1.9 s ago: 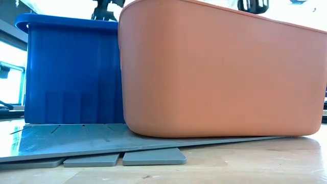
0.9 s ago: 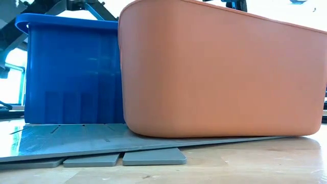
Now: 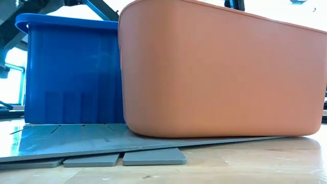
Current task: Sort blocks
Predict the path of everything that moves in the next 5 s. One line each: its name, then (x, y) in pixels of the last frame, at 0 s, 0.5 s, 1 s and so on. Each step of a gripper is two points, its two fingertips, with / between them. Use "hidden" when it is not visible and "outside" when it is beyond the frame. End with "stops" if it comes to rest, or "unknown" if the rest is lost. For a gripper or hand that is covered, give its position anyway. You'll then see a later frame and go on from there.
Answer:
salmon pink plastic basket: (223, 72) (223, 72) (223, 72) (223, 72) (223, 72) (223, 72) (223, 72) (223, 72) (223, 72) (235, 72) (248, 73)
left gripper: (135, 89)/(143, 89) (123, 49)/(131, 49) outside outside outside outside outside outside (113, 3)/(120, 2) (112, 5)/(118, 4) (110, 7)/(116, 5)
right gripper: (230, 31)/(243, 31) (209, 3)/(216, 3) outside outside outside outside outside outside (235, 18)/(253, 21) (248, 33)/(265, 35) (261, 48)/(276, 48)

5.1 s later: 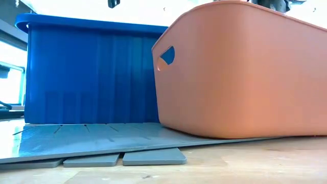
left gripper: (110, 8)/(116, 6) (115, 40)/(126, 39) (121, 73)/(136, 73) (123, 72)/(137, 72) (125, 63)/(136, 63) (127, 54)/(135, 54) outside outside outside outside outside

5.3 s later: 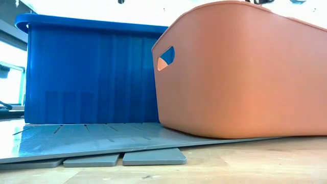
salmon pink plastic basket: (250, 74) (255, 75) (261, 76) stops
left gripper: (119, 3)/(124, 3) (116, 7)/(122, 5) (113, 10)/(119, 8) (112, 30)/(126, 30) (118, 54)/(137, 54) (124, 78)/(141, 78) (129, 99)/(141, 99) (127, 77)/(137, 77) (119, 21)/(139, 19) (178, 6)/(182, 5) (182, 5)/(188, 5)
right gripper: (248, 10)/(263, 12) (259, 33)/(274, 35) (269, 57)/(284, 57) (259, 49)/(274, 49) outside outside outside outside outside outside outside

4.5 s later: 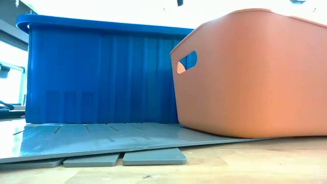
salmon pink plastic basket: (262, 76) (262, 76) (262, 76) (262, 76) (262, 76) (262, 76) (262, 76) (262, 76) (263, 76) (269, 75) (275, 74)
blue ribbed plastic bin: (120, 73) (120, 73) (120, 73) (120, 73) (120, 73) (120, 73) (118, 68) (115, 61) (112, 54) (107, 49) (101, 45)
left gripper: (178, 6)/(182, 5) (182, 5)/(188, 5) (186, 5)/(193, 6) (122, 5)/(126, 4) (118, 9)/(124, 7) (117, 11)/(123, 8) (111, 17)/(118, 14) (103, 26)/(111, 25) (97, 33)/(105, 33) outside outside
right gripper: outside outside outside (254, 16)/(272, 16) (238, 43)/(253, 46) (238, 45)/(249, 50) (230, 40)/(239, 45) (217, 31)/(226, 36) (207, 22)/(215, 28) (209, 20)/(216, 25) (211, 17)/(218, 22)

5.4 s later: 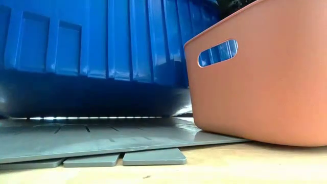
salmon pink plastic basket: (280, 73) (280, 73) (280, 73) (280, 73) (280, 73) (282, 73) (283, 73) (285, 73) stops
blue ribbed plastic bin: (97, 41) (97, 43) (97, 45) (97, 49) (98, 56) (99, 57) (100, 57) (118, 62) (140, 69) (150, 71) (150, 71)
left gripper: outside outside outside outside outside outside outside outside (119, 66)/(132, 66) (118, 65)/(132, 65) (119, 42)/(133, 40)
right gripper: (212, 14)/(219, 20) (213, 15)/(220, 21) (214, 15)/(221, 21) (215, 15)/(221, 21) outside outside (226, 5)/(231, 16) (216, 5)/(223, 17) (203, 5)/(213, 17) (188, 18)/(197, 27) (178, 46)/(190, 51)

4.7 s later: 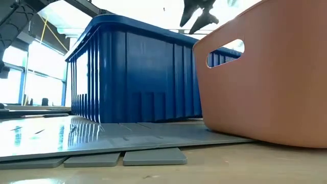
salmon pink plastic basket: (287, 73) (287, 73) (287, 73) (287, 73) (287, 73) (287, 73) (287, 73) (301, 76) stops
left gripper: (118, 64)/(132, 64) (120, 28)/(134, 25) (122, 12)/(127, 4) (118, 14)/(124, 7) (115, 17)/(123, 12) (122, 21)/(130, 16) (132, 18)/(138, 13) (139, 13)/(142, 2) (141, 38)/(148, 31) (143, 64)/(155, 61) (144, 79)/(159, 79)
right gripper: (181, 27)/(190, 34) (176, 59)/(190, 62) (174, 87)/(186, 89) (178, 84)/(187, 85) (182, 56)/(190, 58) (217, 4)/(226, 7) outside (258, 50)/(266, 57) (257, 50)/(265, 54) (257, 50)/(264, 51) (256, 50)/(264, 50)

